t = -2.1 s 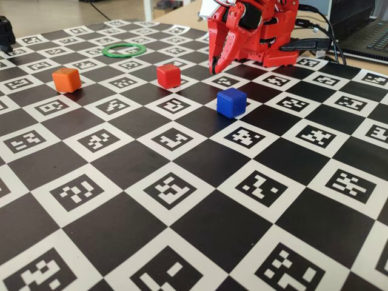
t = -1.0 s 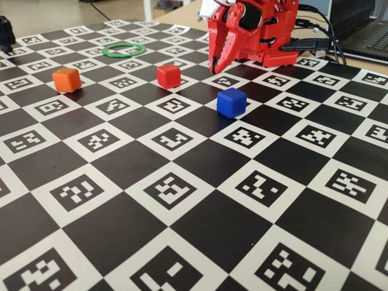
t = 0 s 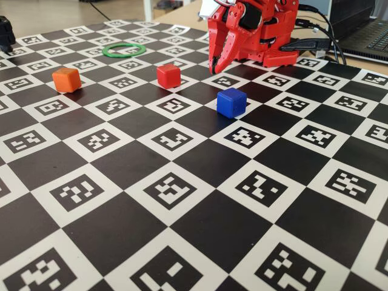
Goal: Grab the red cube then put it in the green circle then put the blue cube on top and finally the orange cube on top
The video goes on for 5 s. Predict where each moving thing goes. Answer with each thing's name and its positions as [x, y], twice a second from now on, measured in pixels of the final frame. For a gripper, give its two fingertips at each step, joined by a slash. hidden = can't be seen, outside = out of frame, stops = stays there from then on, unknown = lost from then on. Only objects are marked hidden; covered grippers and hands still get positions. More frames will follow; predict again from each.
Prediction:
red robot gripper: [216, 73]/[212, 73] [216, 73]/[212, 73] [216, 73]/[212, 73] [216, 73]/[212, 73] [217, 73]/[212, 73] [217, 73]/[213, 73] [223, 46]/[222, 45] [230, 12]/[233, 10] [204, 23]/[222, 20] outside [139, 24]/[189, 28]

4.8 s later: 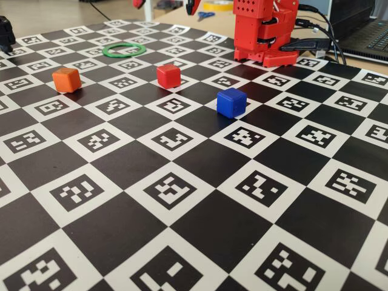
red cube: [169, 76] [169, 76] [169, 76] [169, 76] [170, 73] [172, 66] [164, 44] [137, 7] [122, 2] [117, 13] [120, 30]
red robot gripper: [138, 8]/[191, 15] [141, 48]/[187, 48] [142, 72]/[186, 69] [148, 79]/[186, 74] [154, 80]/[186, 74] [160, 74]/[186, 67] [153, 52]/[175, 46] [131, 16]/[151, 11] outside [108, 18]/[126, 14] [111, 35]/[129, 32]

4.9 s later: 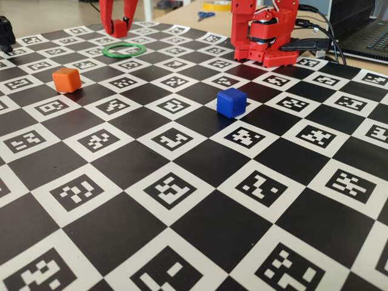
red cube: [119, 28] [123, 34] [126, 39] [129, 43] stops
red robot gripper: [110, 34]/[128, 30] [113, 40]/[131, 37] [116, 47]/[135, 43] [117, 52]/[138, 48] [107, 51]/[138, 49] [101, 50]/[139, 49] outside outside outside outside outside

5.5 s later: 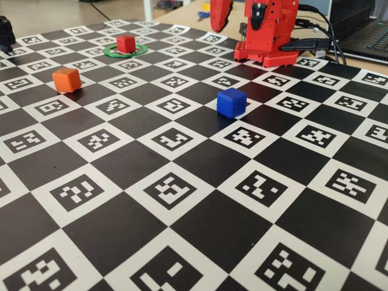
blue cube: [232, 103] [232, 103] [232, 103] [232, 103] [235, 102] [235, 94] [210, 51] hidden hidden hidden hidden
red robot gripper: [218, 32]/[256, 29] [215, 74]/[254, 65] [218, 108]/[253, 94] [213, 113]/[246, 101] [221, 113]/[246, 101] [222, 105]/[243, 93] [197, 62]/[220, 51] outside outside outside outside

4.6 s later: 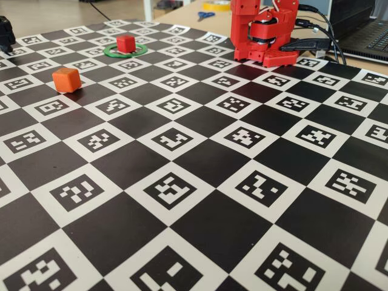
blue cube: hidden hidden hidden [127, 18] [125, 21] [124, 26] [125, 28] stops
red robot gripper: outside outside outside [118, 24]/[135, 20] [115, 28]/[133, 23] [115, 33]/[132, 28] [116, 35]/[134, 30] [116, 36]/[134, 31] [113, 37]/[134, 32] [106, 36]/[135, 32] [99, 33]/[136, 32]

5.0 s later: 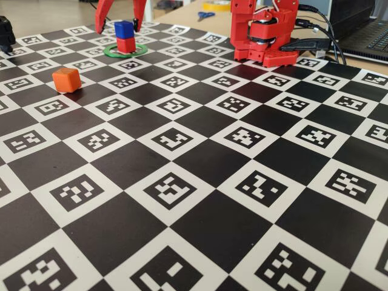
red robot gripper: [99, 33]/[136, 32] [93, 13]/[133, 14] outside outside outside outside [52, 30]/[105, 37] [43, 48]/[92, 55] [40, 66]/[86, 74] [44, 79]/[86, 85] [54, 83]/[86, 88]

